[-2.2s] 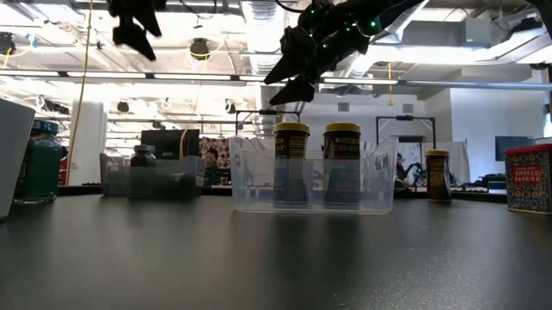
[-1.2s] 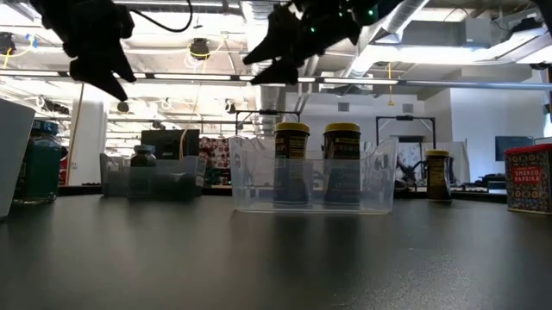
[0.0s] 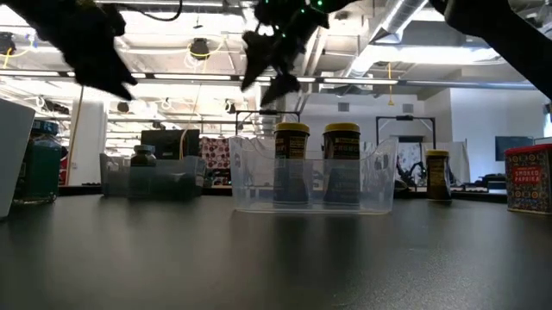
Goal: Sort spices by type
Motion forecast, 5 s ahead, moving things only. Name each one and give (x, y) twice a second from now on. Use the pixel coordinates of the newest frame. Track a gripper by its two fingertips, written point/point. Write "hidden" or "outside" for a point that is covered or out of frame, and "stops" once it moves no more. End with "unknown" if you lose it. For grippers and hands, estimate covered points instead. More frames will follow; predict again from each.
robot's left gripper: (133, 99)/(137, 87) (171, 98)/(174, 98) (195, 98)/(194, 103) (202, 107)/(202, 112) (199, 108)/(205, 111) (198, 108)/(205, 110) (174, 113)/(201, 110) (172, 120)/(200, 113) (166, 152)/(194, 151) (157, 156)/(184, 156) (156, 171)/(184, 173)
robot's right gripper: (239, 87)/(259, 105) (278, 95)/(294, 111) (318, 109)/(333, 124) (327, 113)/(341, 128) (327, 115)/(343, 129) (327, 115)/(345, 130) (331, 119)/(348, 132) (338, 124)/(350, 134) (346, 129)/(355, 136) stops

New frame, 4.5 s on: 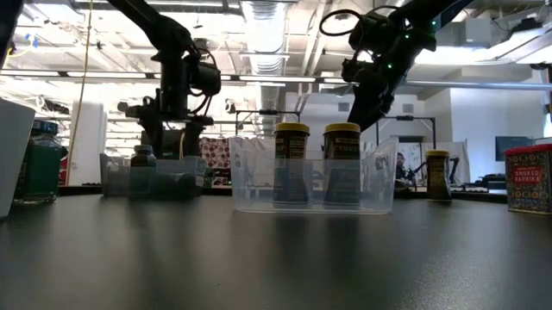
dark green spice jar: (172, 184) (172, 184) (172, 184) (172, 184) (175, 184) (178, 181) (181, 154) (181, 110) (180, 75) (178, 90) (177, 92)
robot's left gripper: (157, 156)/(184, 156) (156, 171)/(184, 173) (154, 175)/(181, 178) (152, 175)/(177, 178) (161, 185)/(179, 187) (163, 182)/(180, 184) (169, 158)/(186, 160) (181, 105)/(199, 101) (168, 75)/(188, 66) (165, 91)/(184, 79) (163, 95)/(183, 83)
robot's right gripper: (346, 129)/(354, 135) (346, 128)/(353, 135) (344, 128)/(351, 134) (345, 128)/(351, 134) (345, 128)/(351, 134) (344, 128)/(351, 134) (344, 128)/(351, 134) (344, 127)/(350, 134) (330, 118)/(336, 123) (281, 58)/(281, 59) (207, 73)/(211, 66)

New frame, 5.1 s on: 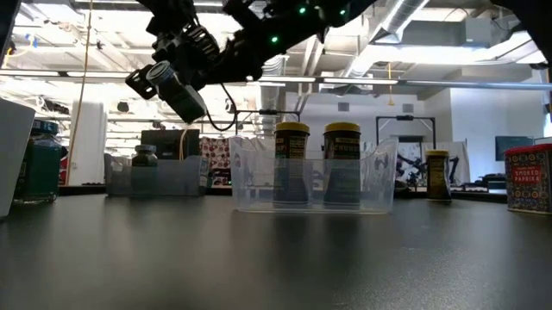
dark green spice jar: (177, 92) (185, 81) (193, 69) (197, 59) (198, 63) (204, 70) (235, 97) (290, 100) (294, 64) (244, 52) (221, 54)
robot's left gripper: (163, 94)/(183, 82) (167, 91)/(186, 77) (188, 72)/(204, 56) (189, 65)/(205, 49) (192, 67)/(208, 50) (196, 77)/(213, 62) (206, 88)/(226, 65) (191, 79)/(208, 65) (175, 59)/(190, 44) (190, 62)/(203, 46) (204, 32)/(208, 15)
robot's right gripper: (202, 81)/(206, 73) (204, 84)/(211, 79) (204, 82)/(211, 73) (205, 82)/(212, 72) (205, 82)/(208, 76) (210, 88)/(213, 82) (237, 118)/(238, 113) (313, 113)/(314, 113) (310, 82)/(317, 88) (226, 49)/(233, 65) (215, 49)/(219, 66)

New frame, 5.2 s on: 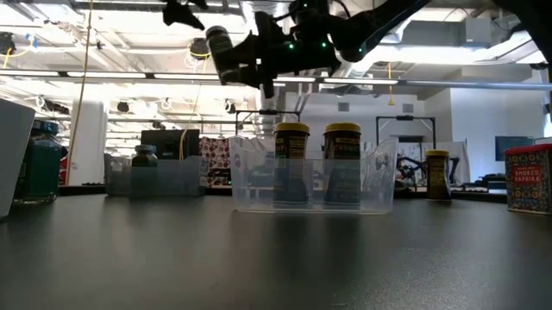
dark green spice jar: (223, 56) (222, 53) (225, 58) (225, 58) (224, 58) (225, 58) (225, 58) (224, 59) (222, 61) (195, 79) (184, 104)
robot's left gripper: (205, 28)/(208, 10) (214, 33)/(209, 14) (221, 45)/(216, 27) (223, 51)/(220, 32) (222, 63)/(221, 44) (224, 61)/(224, 49) (225, 61)/(225, 48) (223, 63)/(224, 51) (222, 65)/(224, 53) (194, 79)/(191, 74) (174, 132)/(171, 128)
robot's right gripper: (218, 55)/(223, 72) (220, 57)/(223, 71) (222, 63)/(225, 75) (222, 64)/(225, 76) (221, 64)/(225, 76) (222, 63)/(225, 76) (223, 63)/(227, 80) (230, 63)/(230, 84) (246, 90)/(248, 109) (294, 102)/(296, 122) (299, 81)/(300, 102)

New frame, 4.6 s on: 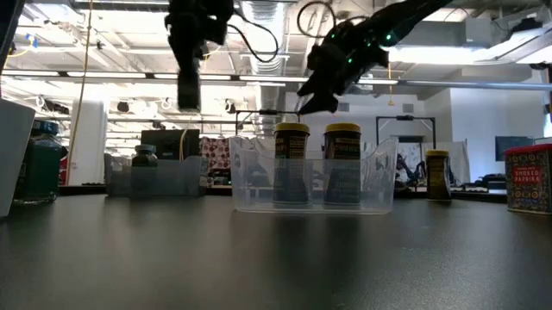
dark green spice jar: (189, 83) (183, 110) (176, 137) (170, 164) (173, 169) stops
robot's left gripper: (190, 85)/(187, 80) (175, 138)/(172, 135) (175, 160)/(169, 159) (172, 162)/(168, 160) (174, 168)/(170, 165) (174, 166)/(169, 164) (176, 166)/(172, 164) (175, 166)/(171, 164) (176, 166)/(170, 163) (175, 160)/(170, 157) (172, 134)/(171, 131)
robot's right gripper: (297, 94)/(299, 114) (298, 81)/(300, 102) (293, 78)/(296, 99) (290, 74)/(292, 97) stops

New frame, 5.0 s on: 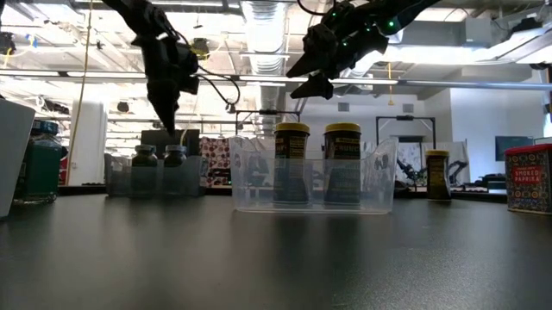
red smoked paprika tin: (531, 179) (531, 179) (531, 179) (531, 179) (531, 179) (531, 179) (531, 179) (531, 179) (534, 180) (538, 180) (534, 165)
robot's left gripper: (172, 134)/(171, 131) (170, 117)/(180, 112) (216, 100)/(226, 92) (230, 84)/(236, 71) (229, 99)/(233, 93) (241, 110)/(243, 99) (211, 91)/(208, 84) (199, 93)/(194, 85) (200, 91)/(198, 79) stops
robot's right gripper: (287, 74)/(291, 96) (286, 74)/(291, 96) (286, 74)/(291, 96) (297, 85)/(302, 108) (301, 96)/(301, 109) (338, 108)/(339, 115) (393, 97)/(414, 101) (460, 106)/(498, 106) (503, 146)/(549, 143) (520, 168)/outside (537, 172)/outside

